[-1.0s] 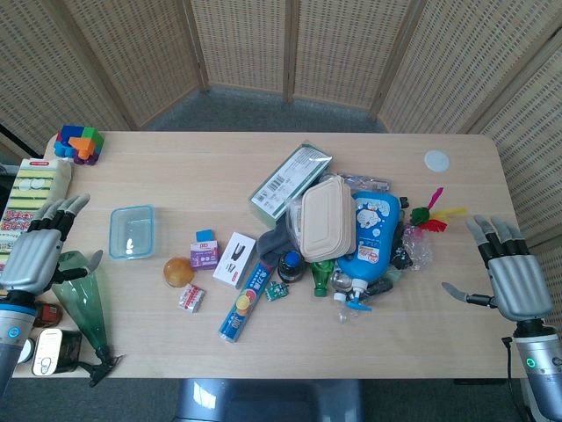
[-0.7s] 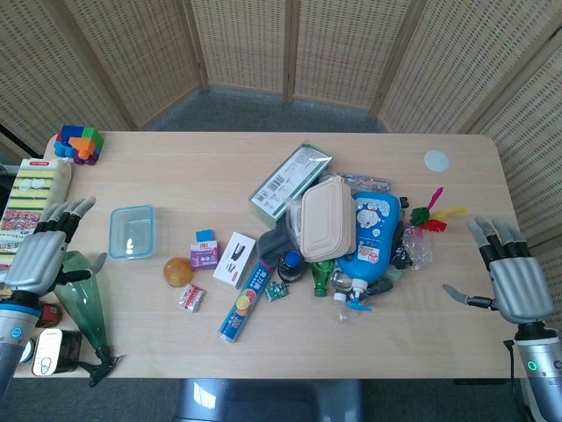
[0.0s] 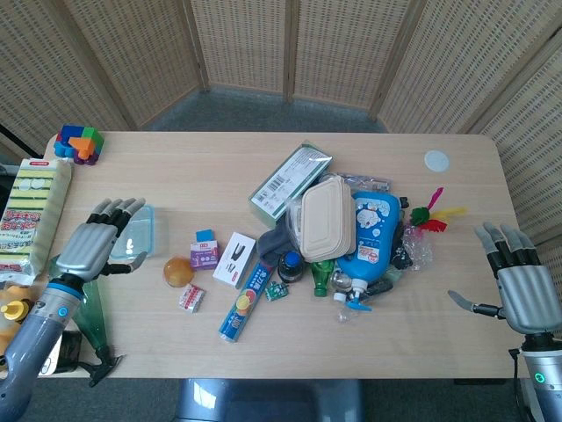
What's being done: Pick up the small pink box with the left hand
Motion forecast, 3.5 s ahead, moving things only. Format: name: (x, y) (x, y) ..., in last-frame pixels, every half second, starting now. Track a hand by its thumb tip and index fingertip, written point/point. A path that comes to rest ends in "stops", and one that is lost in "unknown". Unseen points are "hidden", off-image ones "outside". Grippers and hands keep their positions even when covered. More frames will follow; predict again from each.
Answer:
small pink-purple box: (205, 255) (205, 255) (205, 255) (205, 255) (205, 253) (204, 248) (196, 215) (183, 179)
left robot hand: (145, 253)/(144, 200) (178, 271)/(186, 225) (195, 274)/(195, 230) (211, 275)/(220, 231) (212, 270)/(217, 242) (213, 258)/(215, 236) (205, 229)/(209, 201) (195, 192)/(199, 166)
right robot hand: (449, 292)/(475, 228) (459, 294)/(489, 229) (463, 294)/(493, 230) (472, 295)/(505, 232) (474, 295)/(508, 232) (470, 295)/(504, 231) (465, 295)/(497, 231) (462, 294)/(493, 230)

